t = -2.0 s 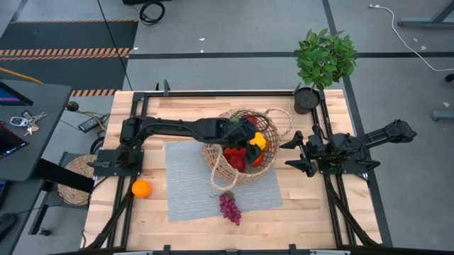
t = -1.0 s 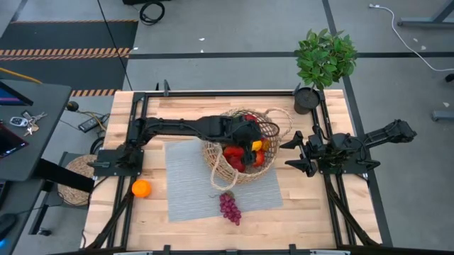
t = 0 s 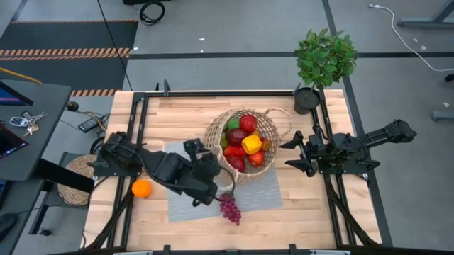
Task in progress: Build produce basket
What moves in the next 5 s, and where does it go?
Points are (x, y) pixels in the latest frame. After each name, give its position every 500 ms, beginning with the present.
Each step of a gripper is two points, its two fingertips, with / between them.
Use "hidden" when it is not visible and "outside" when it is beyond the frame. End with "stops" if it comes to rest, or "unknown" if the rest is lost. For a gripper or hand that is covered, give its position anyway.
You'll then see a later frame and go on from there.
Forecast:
orange fruit: (141, 188) (141, 188) (141, 188) (146, 189) (153, 189) (161, 189) (187, 161) (215, 143) (228, 143) (232, 147) (233, 143)
robot's left gripper: (210, 151)/(216, 173) (157, 169)/(167, 186) (141, 182)/(151, 198) (136, 182)/(146, 197) (137, 185)/(145, 198) (156, 186)/(163, 198) (183, 157)/(190, 173) (221, 132)/(227, 151) (232, 132)/(231, 150) (241, 143)/(230, 146) (244, 145)/(232, 146)

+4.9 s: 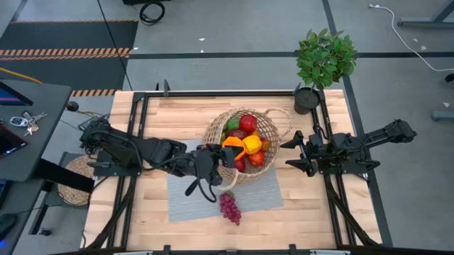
orange fruit: (233, 148) (233, 122) (230, 111) (233, 103) (228, 111) (231, 117) (238, 120) (241, 118) (251, 130) (257, 139) (258, 139)
robot's left gripper: (243, 147)/(231, 146) (235, 110)/(239, 128) (227, 106)/(242, 109) (230, 102)/(245, 102) (219, 107)/(236, 105) (224, 111)/(244, 118) (231, 109)/(247, 119) (237, 110)/(251, 122) (248, 118)/(256, 133) (259, 130)/(262, 148) (260, 130)/(263, 147)

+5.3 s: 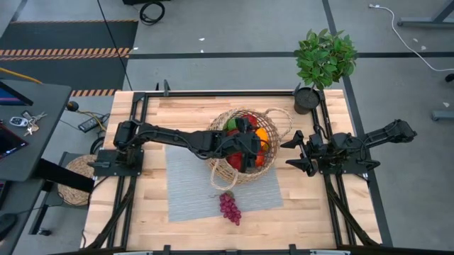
bunch of purple grapes: (230, 208) (230, 208) (230, 208) (230, 208) (230, 208) (230, 208) hidden hidden hidden hidden (258, 212)
robot's left gripper: (259, 128)/(263, 145) (257, 130)/(260, 147) (252, 127)/(254, 146) (258, 133)/(258, 155) (254, 201)/(243, 221) (245, 214)/(234, 232) (236, 203)/(226, 218) (233, 198)/(224, 213) (232, 201)/(227, 209) (235, 203)/(231, 210) (250, 205)/(246, 213)

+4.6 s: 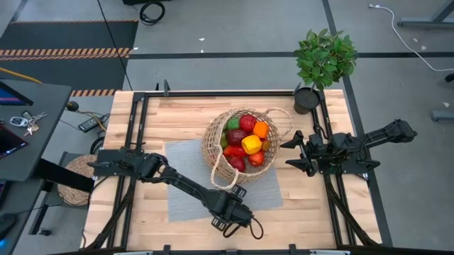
bunch of purple grapes: hidden (258, 212) (279, 195) (274, 152) hidden (245, 132) stops
robot's left gripper: (237, 204)/(233, 211) (255, 205)/(252, 213) (277, 187)/(276, 198) (274, 146)/(275, 157) (248, 128)/(250, 136) (248, 121)/(252, 139) (225, 113)/(229, 129) (186, 122)/(192, 133) (173, 123)/(177, 132) (173, 129)/(176, 139) (176, 135)/(178, 144)

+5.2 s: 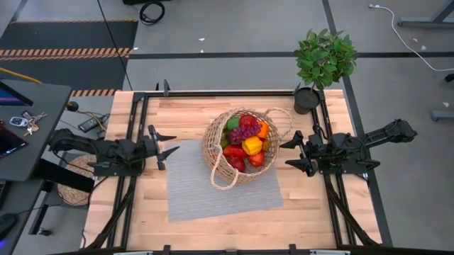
robot's left gripper: (177, 137)/(179, 146) (178, 141)/(180, 150) (179, 147)/(180, 155) stops

